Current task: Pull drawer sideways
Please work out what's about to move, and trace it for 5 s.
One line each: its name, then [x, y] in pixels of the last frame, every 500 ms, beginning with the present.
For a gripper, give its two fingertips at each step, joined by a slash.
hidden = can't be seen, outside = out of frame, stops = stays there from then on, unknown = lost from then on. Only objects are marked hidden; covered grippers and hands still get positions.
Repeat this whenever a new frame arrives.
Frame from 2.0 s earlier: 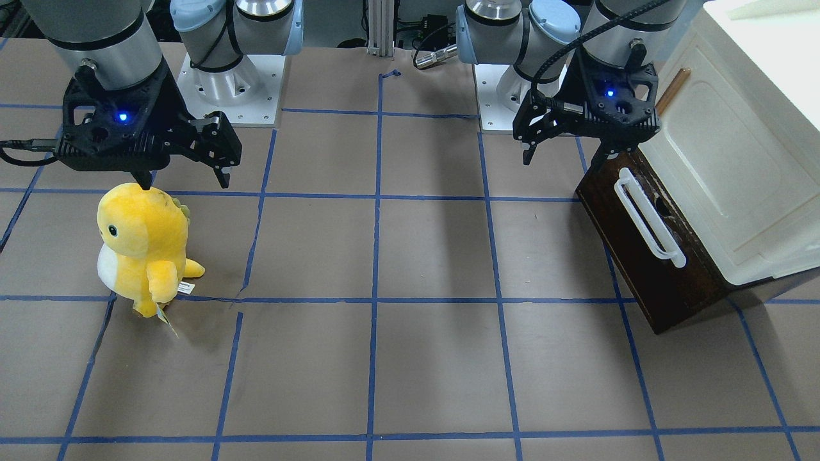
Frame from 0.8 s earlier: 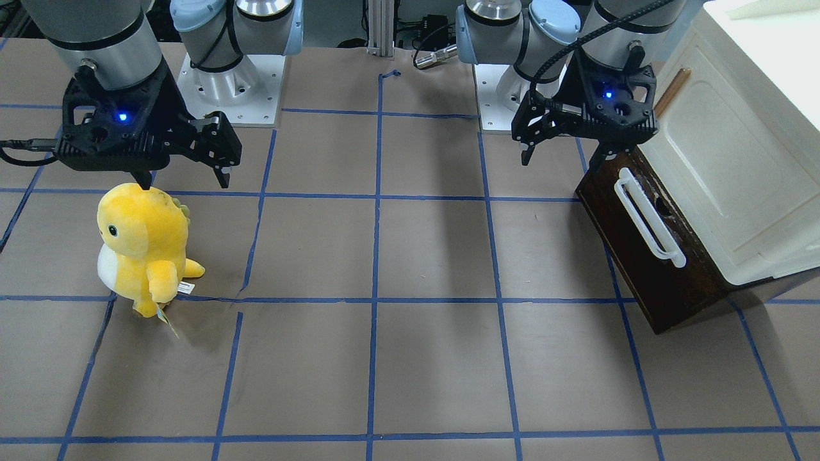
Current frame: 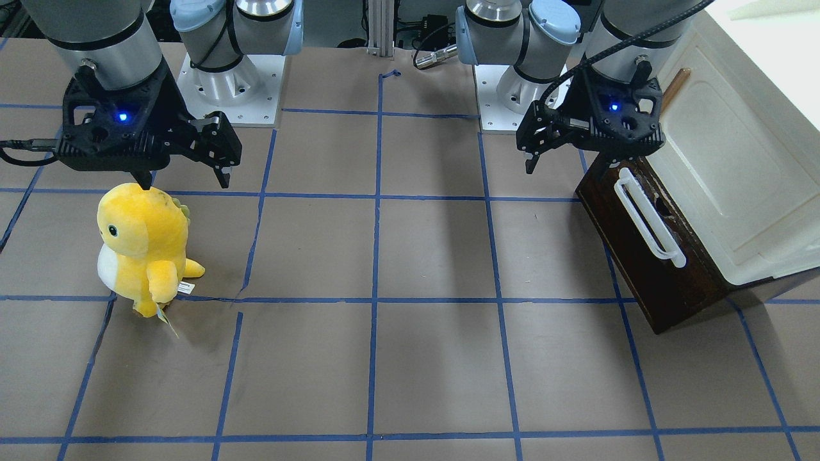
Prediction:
robot's left gripper: [591, 177]/[530, 172] [590, 197]/[530, 193] [602, 230]/[545, 235] [608, 248]/[556, 262] [619, 247]/[572, 269] [626, 231]/[584, 260] [640, 227]/[599, 259] [652, 224]/[613, 258] [647, 222]/[614, 252] stops

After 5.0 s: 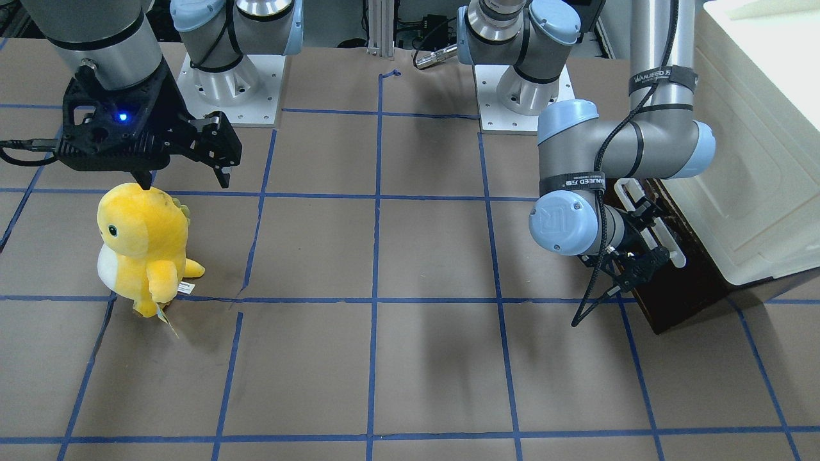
robot's left gripper: [649, 221]/[618, 248] [646, 221]/[619, 244] [647, 221]/[620, 243] [646, 223]/[623, 243] [648, 222]/[625, 242] [651, 222]/[630, 239] [650, 224]/[634, 238] [650, 226]/[637, 237] stops

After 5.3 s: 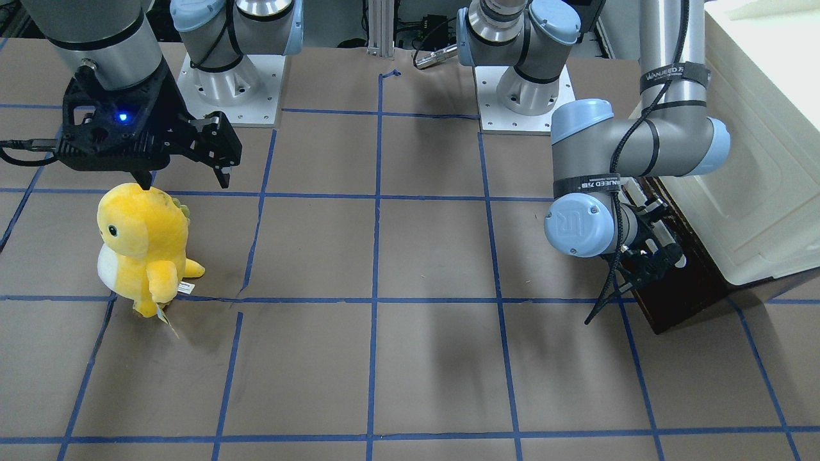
dark wooden drawer with white handle: [709, 215] [706, 216] [700, 217] [694, 219] [688, 220] [681, 222] [675, 224] [669, 225] [660, 228] [651, 230] [642, 232]
robot's left gripper: [648, 224]/[640, 231] [645, 226]/[638, 232] [639, 228]/[631, 234] [634, 227]/[626, 233] [626, 230]/[618, 236] [620, 231]/[612, 237] [613, 235]/[605, 241] [607, 237]/[599, 243] [599, 238]/[591, 244] [590, 240]/[582, 246] [580, 243]/[572, 249]

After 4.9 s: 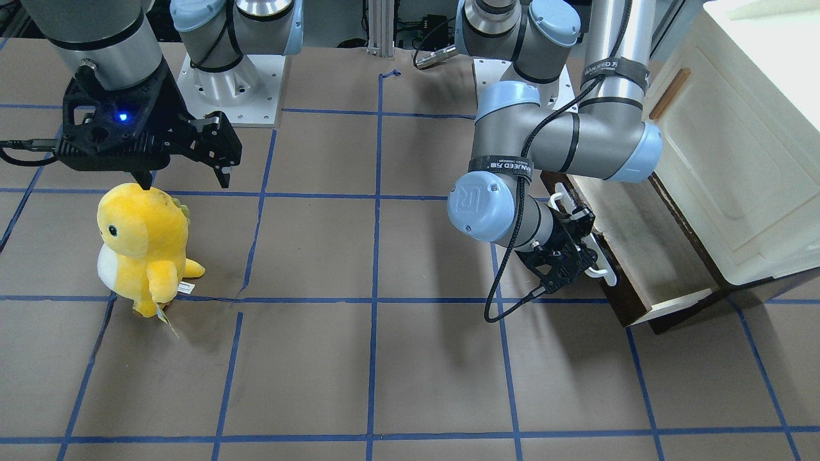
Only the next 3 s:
dark wooden drawer with white handle: [643, 232] [638, 233] [632, 234] stops
robot's left gripper: [582, 242]/[574, 248] [573, 245]/[565, 251] [570, 245]/[557, 255] [581, 230]/[539, 261] [557, 224]/[508, 254] [556, 205]/[493, 216] [601, 177]/[537, 181]

